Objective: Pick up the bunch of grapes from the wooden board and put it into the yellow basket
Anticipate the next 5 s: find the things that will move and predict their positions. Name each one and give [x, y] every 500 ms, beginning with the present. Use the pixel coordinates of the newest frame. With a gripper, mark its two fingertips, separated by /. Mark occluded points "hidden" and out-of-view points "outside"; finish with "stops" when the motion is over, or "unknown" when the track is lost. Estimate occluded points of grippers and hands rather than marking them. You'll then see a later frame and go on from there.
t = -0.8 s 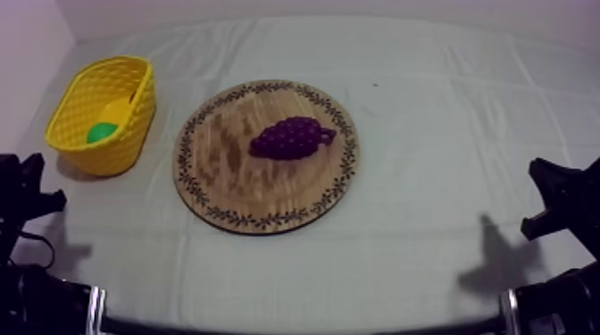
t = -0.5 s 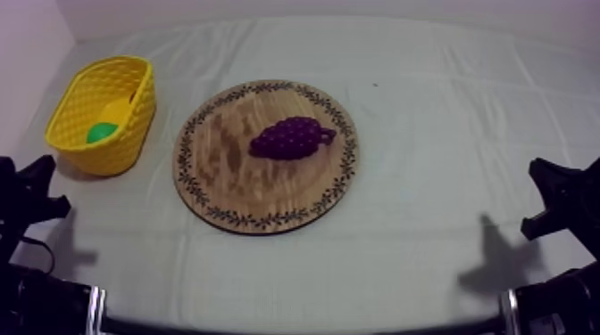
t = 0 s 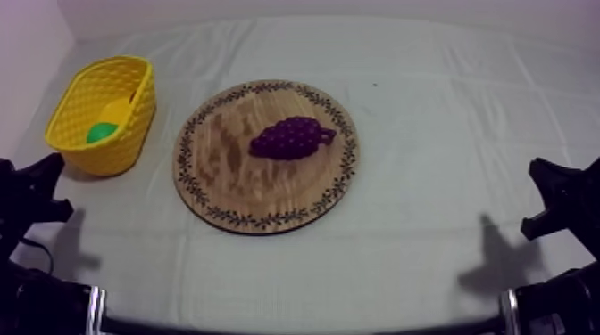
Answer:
purple bunch of grapes: [291, 138] [291, 138] [291, 138] [291, 138] [291, 138] [291, 138] [291, 138] [291, 138] [291, 138] [292, 136] [284, 114]
robot's left gripper: [65, 162]/[65, 162] [52, 122]/[52, 122] [57, 42]/[57, 42] outside [241, 14]/[241, 14] [280, 59]/[281, 61] [252, 45]/[284, 101] [261, 75]/[288, 129] [268, 101]/[290, 149] [275, 118]/[294, 160] [280, 118]/[295, 147]

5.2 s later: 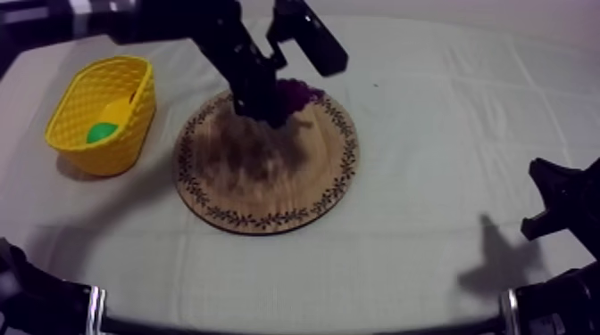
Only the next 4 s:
purple bunch of grapes: [278, 100] [167, 56] [89, 45] [91, 91] [104, 106] [110, 105] stops
robot's left gripper: [268, 99]/[286, 128] [158, 58]/[184, 79] [65, 49]/[97, 52] [73, 91]/[104, 94] [58, 82]/[108, 85] [45, 48]/[55, 46] [35, 90]/[35, 90] [55, 159]/[55, 159] [55, 159]/[55, 159]

